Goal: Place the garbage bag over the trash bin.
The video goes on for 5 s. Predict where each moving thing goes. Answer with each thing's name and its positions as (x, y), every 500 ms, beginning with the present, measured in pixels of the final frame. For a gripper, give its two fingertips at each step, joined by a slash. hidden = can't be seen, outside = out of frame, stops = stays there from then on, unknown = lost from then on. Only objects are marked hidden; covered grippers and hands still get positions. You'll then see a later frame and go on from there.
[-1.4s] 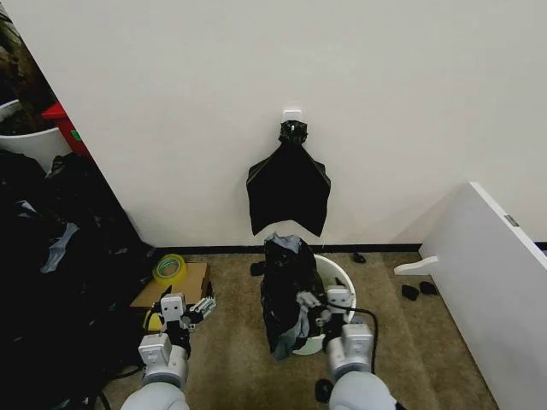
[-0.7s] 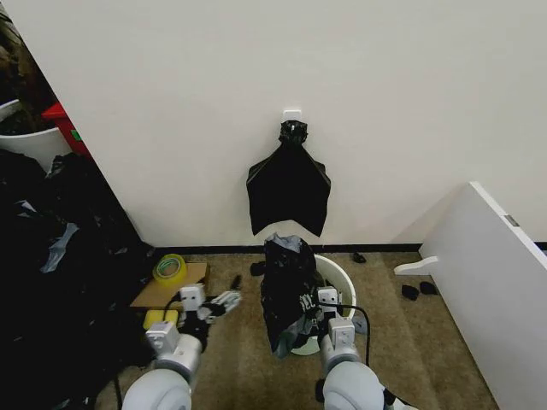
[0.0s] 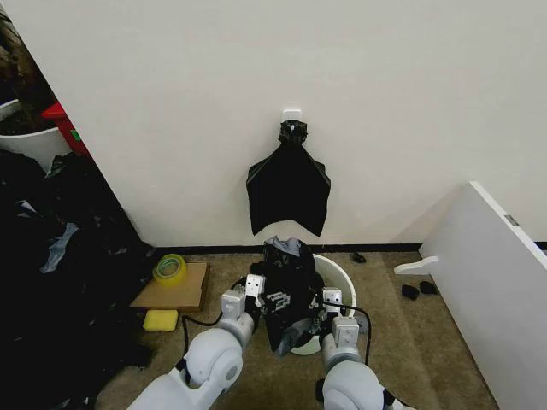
black garbage bag: (291, 295) (287, 293) (284, 290) (281, 287) (281, 277) (266, 267) (254, 260) (251, 264) (251, 260) (257, 255) (263, 253)
white trash bin: (309, 304) (303, 304) (298, 304) (290, 304) (272, 301) (254, 278) (252, 261) (252, 264) (251, 259) (256, 255) (261, 252)
robot's left gripper: (259, 280)/(288, 285) (268, 282)/(292, 287) (272, 290)/(280, 292) (253, 279)/(254, 279) (247, 277)/(248, 278) (214, 247)/(215, 247) (212, 238)/(213, 238) (209, 247)/(210, 247) (205, 247)/(206, 247) (215, 244)/(216, 244) (221, 243)/(222, 243)
robot's right gripper: (317, 285)/(317, 285) (314, 285)/(314, 285) (313, 286)/(313, 286) (312, 276)/(312, 276) (332, 266)/(331, 266) (323, 290)/(323, 290) (295, 301)/(285, 302) (297, 294)/(268, 314) (309, 291)/(274, 311) (270, 301)/(247, 332) (275, 289)/(256, 310)

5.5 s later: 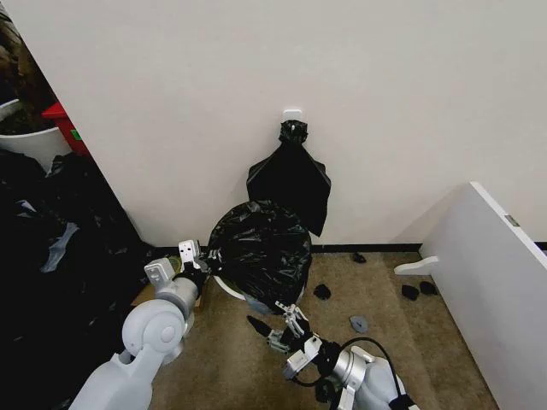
black garbage bag: (262, 255) (265, 258) (264, 269) (265, 257) (254, 246) (264, 256) (277, 268) (279, 272) (281, 277) stops
white trash bin: (261, 253) (262, 254) (264, 257) (265, 252) (255, 245) (265, 255) (277, 266) (279, 269) (281, 272) stops
robot's left gripper: (220, 245)/(220, 245) (221, 245)/(222, 245) (221, 245)/(222, 245) (225, 246)/(226, 246) (210, 235)/(211, 235) (228, 249)/(228, 249) (236, 248)/(237, 248) (239, 247)/(240, 247) (242, 251)/(243, 251) stops
robot's right gripper: (262, 300)/(251, 319) (263, 303)/(260, 308) (249, 328)/(249, 328) (266, 306)/(266, 306) (294, 308)/(289, 320) (323, 240)/(304, 253) (281, 252)/(276, 252) (284, 254)/(284, 254) (287, 243)/(287, 243) (277, 249)/(276, 249) (283, 273)/(283, 273)

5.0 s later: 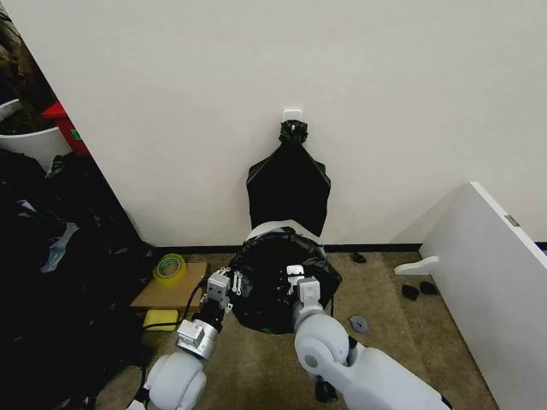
robot's right gripper: (283, 273)/(283, 273) (277, 257)/(277, 257) (286, 278)/(286, 278) (277, 273)/(277, 273) (268, 280)/(268, 280) (260, 259)/(260, 259) (279, 260)/(279, 260) (267, 273)/(267, 273) (280, 251)/(280, 251) (283, 257)/(283, 257) (277, 249)/(277, 249)

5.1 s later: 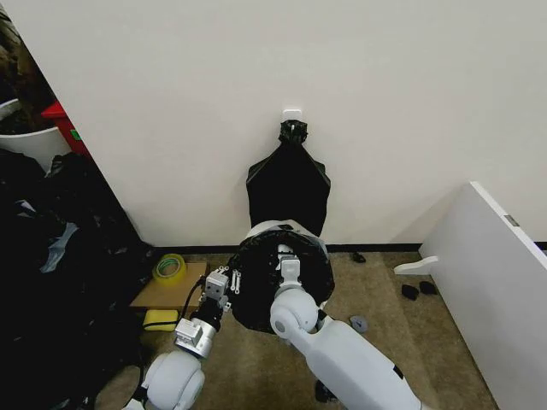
black garbage bag: (280, 279) (282, 279) (283, 279) (282, 279) (277, 274) (261, 267) (248, 262) stops
white trash bin: (280, 274) (282, 274) (282, 274) (281, 273) (276, 269) (261, 265) (248, 261) stops
robot's left gripper: (241, 253)/(242, 254) (242, 253)/(243, 254) (242, 253)/(243, 253) (240, 251)/(241, 252) (234, 247)/(235, 248) (219, 249)/(220, 249) (206, 254)/(207, 254) (205, 251)/(205, 251) stops
robot's right gripper: (280, 252)/(280, 252) (268, 255)/(267, 255) (266, 260)/(266, 260) (283, 266)/(283, 266) (276, 276)/(276, 276) (230, 264)/(221, 271) (291, 247)/(260, 260) (321, 239)/(285, 248) (342, 240)/(308, 245) (347, 239)/(313, 245) (332, 246)/(300, 255)

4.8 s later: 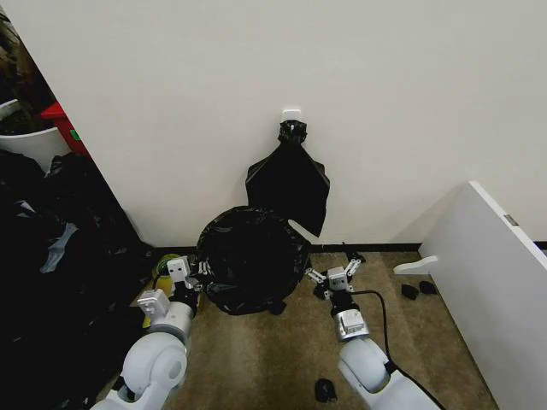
black garbage bag: (251, 260) (243, 257) (235, 254) (230, 249) (229, 244) (234, 250) (236, 273) (235, 290) (235, 293) (241, 268) (261, 302)
white trash bin: (249, 260) (247, 259) (245, 258) (242, 252) (240, 246) (238, 250) (239, 270) (241, 284) (242, 286) (242, 266) (261, 301)
robot's left gripper: (206, 251)/(207, 251) (196, 252)/(196, 252) (199, 271)/(199, 270) (204, 269)/(204, 268) (202, 260)/(202, 260) (197, 260)/(198, 260) (205, 251)/(206, 251) (202, 254)/(202, 254) (205, 254)/(205, 254) (200, 242)/(200, 242) (222, 292)/(223, 292)
robot's right gripper: (339, 244)/(306, 252) (349, 242)/(315, 246) (300, 251)/(267, 265) (298, 260)/(266, 274) (291, 279)/(259, 296) (331, 231)/(298, 240) (324, 214)/(294, 229) (302, 227)/(275, 251) (309, 235)/(280, 254) (323, 207)/(292, 223) (301, 223)/(266, 248)

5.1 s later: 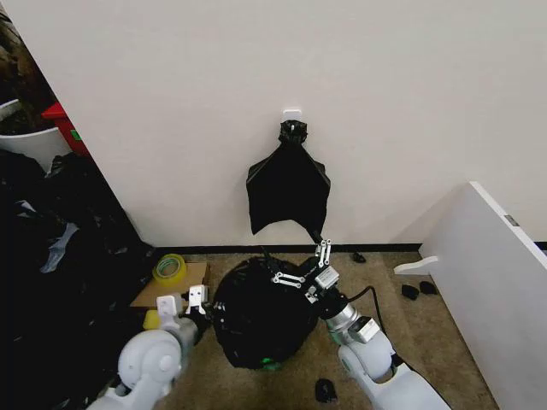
robot's left gripper: (224, 298)/(225, 298) (218, 307)/(229, 305) (201, 314)/(229, 308) (194, 310)/(223, 304) (198, 298)/(227, 292) (199, 300)/(228, 294) (200, 298)/(229, 292) (191, 244)/(224, 239) (169, 223)/(209, 224) (161, 223)/(205, 222) (167, 233)/(212, 233)
robot's right gripper: (300, 224)/(266, 249) (299, 226)/(266, 250) (302, 230)/(268, 253) (277, 260)/(245, 283) (266, 288)/(235, 317) (256, 310)/(230, 341) (257, 316)/(232, 346) (259, 282)/(224, 316) (371, 221)/(330, 224) (407, 213)/(364, 218) (406, 215)/(363, 221)

